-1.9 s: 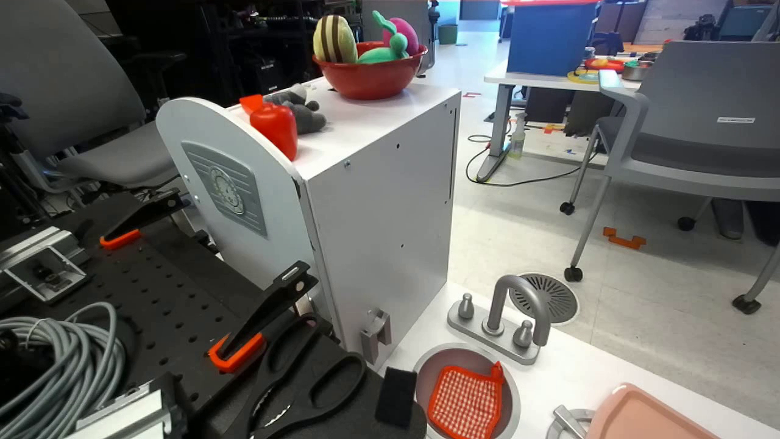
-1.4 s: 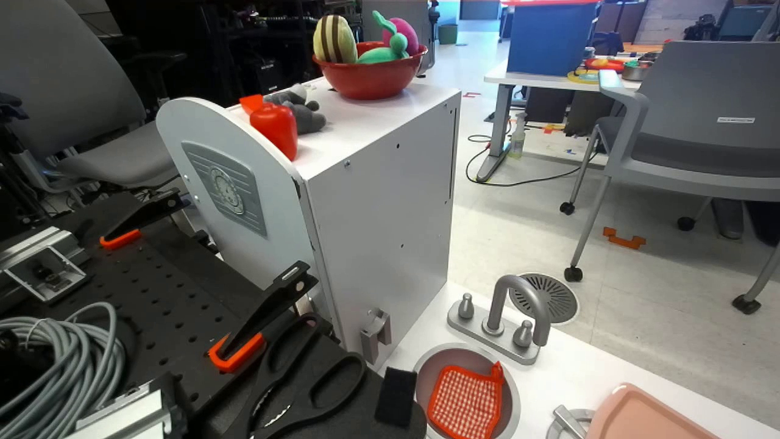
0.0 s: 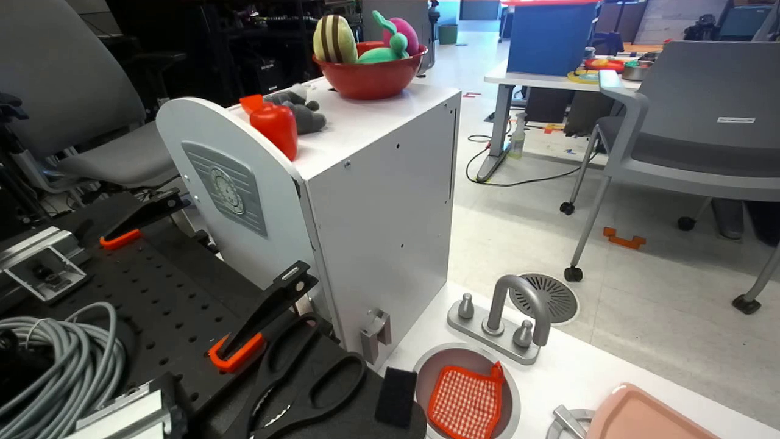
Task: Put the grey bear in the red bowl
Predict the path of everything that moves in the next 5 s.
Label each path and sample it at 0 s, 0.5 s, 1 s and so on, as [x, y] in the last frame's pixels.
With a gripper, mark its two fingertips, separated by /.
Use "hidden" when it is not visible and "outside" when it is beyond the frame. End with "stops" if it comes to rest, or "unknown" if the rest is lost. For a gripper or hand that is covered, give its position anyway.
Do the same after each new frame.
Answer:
black robot gripper: outside outside outside outside outside [218, 30]/[257, 33] outside [234, 17]/[280, 19] [241, 37]/[288, 41] [251, 65]/[301, 71] [257, 85]/[308, 93]

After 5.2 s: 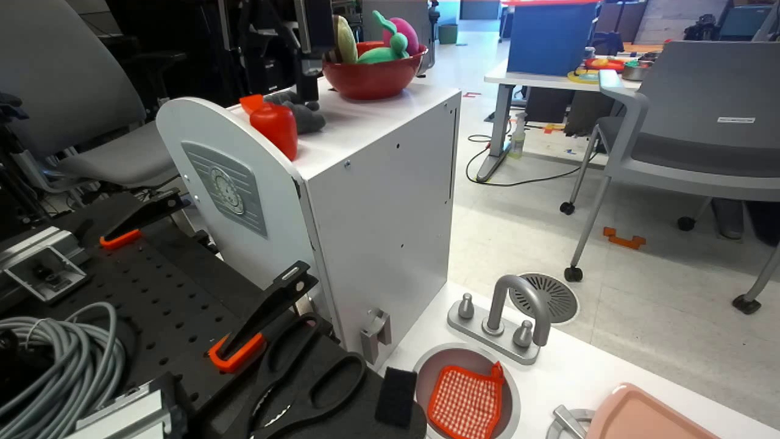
grey plush bear: [294, 112] [294, 112] [295, 111] [297, 109] [301, 84] [306, 53] [314, 23] [351, 7] [372, 3] [379, 1] hidden
black robot gripper: [258, 93]/[310, 102] [267, 100]/[307, 112] [273, 101]/[303, 112] [279, 101]/[297, 110] [285, 76]/[299, 84] [291, 44]/[302, 53] [296, 17]/[305, 26] outside outside outside outside

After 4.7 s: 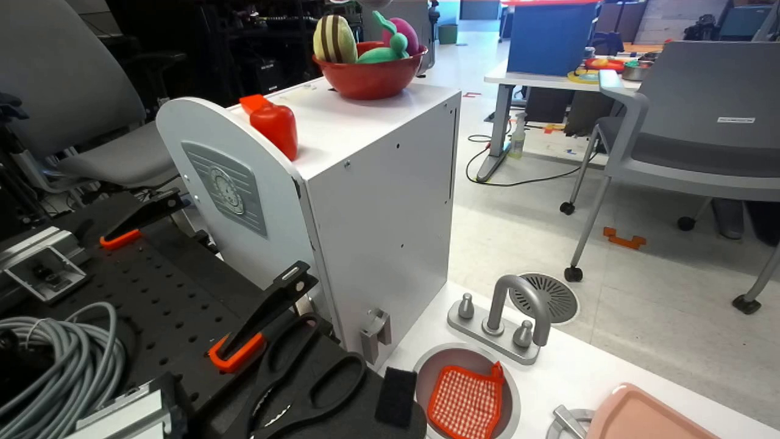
grey plush bear: [374, 0] hidden [395, 6] [400, 4] hidden hidden hidden hidden [375, 32] stops

